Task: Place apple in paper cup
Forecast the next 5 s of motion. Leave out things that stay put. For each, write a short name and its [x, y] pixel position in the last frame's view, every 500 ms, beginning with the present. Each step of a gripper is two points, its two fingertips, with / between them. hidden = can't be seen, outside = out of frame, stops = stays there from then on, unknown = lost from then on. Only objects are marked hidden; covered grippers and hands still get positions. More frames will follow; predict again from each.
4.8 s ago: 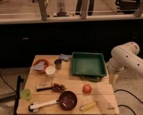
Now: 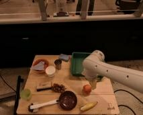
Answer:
robot's right gripper: [93, 89]/[83, 75] [91, 88]/[81, 75] [90, 88]/[79, 75] [89, 88]/[78, 76] [89, 87]/[77, 76] [90, 91]/[78, 79] [91, 94]/[80, 82] [92, 96]/[81, 84] [92, 96]/[81, 85] [89, 94]/[84, 89] [87, 91]/[87, 90]

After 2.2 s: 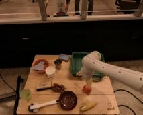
red-yellow apple: [87, 89] [86, 90] [86, 89] [87, 89] [87, 89] [87, 89] [88, 89] [88, 88] [87, 85] [87, 85] [84, 86]
robot's right gripper: [89, 88]/[77, 76] [90, 92]/[78, 81] [92, 95]/[81, 83] [92, 96]/[81, 84] [91, 96]/[82, 86] [88, 92]/[86, 90] [87, 91]/[86, 90] [87, 90]/[86, 89] [88, 89]/[82, 84] [92, 90]/[80, 79] [89, 87]/[82, 81]

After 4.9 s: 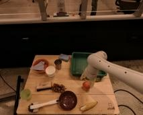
red-yellow apple: [86, 85] [76, 88] [74, 89] [73, 89] [74, 89] [74, 89] [74, 90] [75, 89] [77, 87] [79, 84] [81, 82]
robot's right gripper: [90, 87]/[82, 80] [88, 84]/[83, 80] [90, 88]/[78, 78] [89, 87]/[76, 77] [83, 89]/[70, 80] [81, 94]/[67, 84] [79, 95]/[69, 88] [76, 91]/[74, 90] [77, 88]/[76, 87] [79, 85]/[78, 84] [80, 82]/[79, 82]

